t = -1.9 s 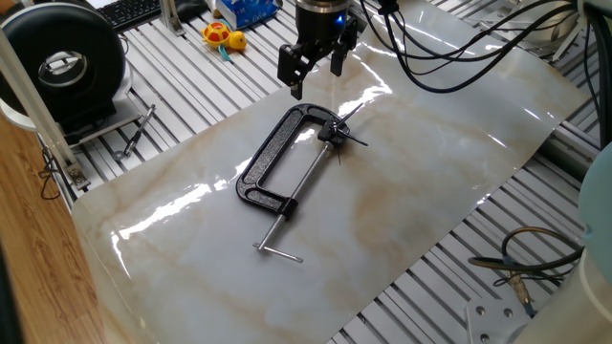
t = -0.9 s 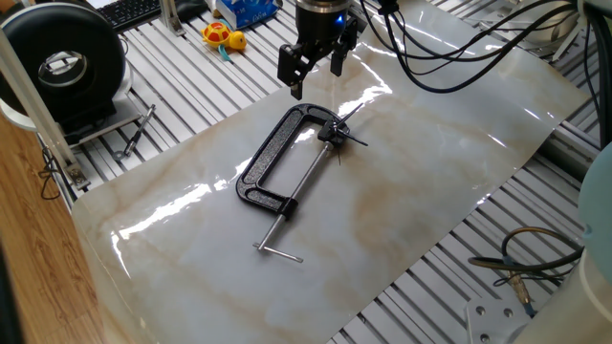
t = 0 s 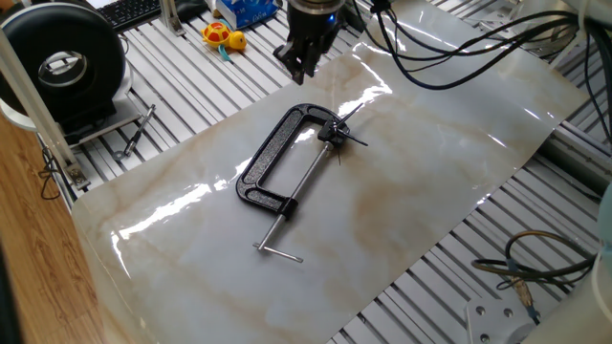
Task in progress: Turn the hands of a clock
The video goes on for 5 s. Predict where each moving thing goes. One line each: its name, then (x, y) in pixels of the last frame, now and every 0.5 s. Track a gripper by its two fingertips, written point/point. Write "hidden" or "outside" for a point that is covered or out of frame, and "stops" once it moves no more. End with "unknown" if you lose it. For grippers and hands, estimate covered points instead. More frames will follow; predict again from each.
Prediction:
gripper: (297, 80)/(305, 75) (289, 80)/(297, 75) (283, 81)/(285, 80) (288, 87)/(289, 86) (296, 93)/(297, 93) (300, 94)/(300, 94) (299, 97)/(300, 97) (303, 104)/(303, 104) (310, 94)/(310, 94) (311, 85)/(312, 85) (310, 92)/(318, 86)

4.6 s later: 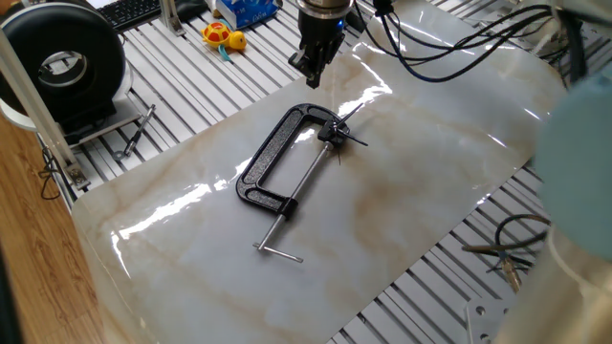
gripper: (310, 86)/(312, 84) (308, 92)/(321, 84) (313, 95)/(327, 81) (328, 96)/(338, 85) (338, 96)/(344, 89) (357, 95)/(357, 95) (363, 99)/(363, 99) (370, 105)/(370, 105) (368, 109)/(368, 109) (363, 110)/(363, 110) (354, 109)/(355, 109)

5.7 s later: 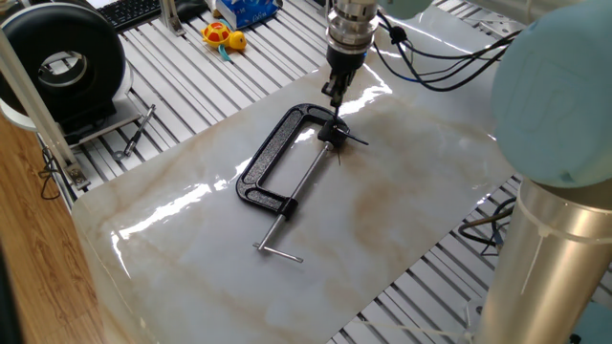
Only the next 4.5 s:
long thin clock hand: (337, 112) (337, 112) (337, 112) (337, 112) (334, 112) (327, 112) (320, 114) stops
gripper: (334, 105)/(335, 105) (339, 103)/(339, 102) (345, 101)/(345, 101) (348, 104)/(348, 103) (344, 106)/(344, 106) (328, 108)/(329, 108) (316, 109)/(316, 109) (315, 107)/(315, 106) (327, 97)/(327, 97) (330, 94)/(331, 94)

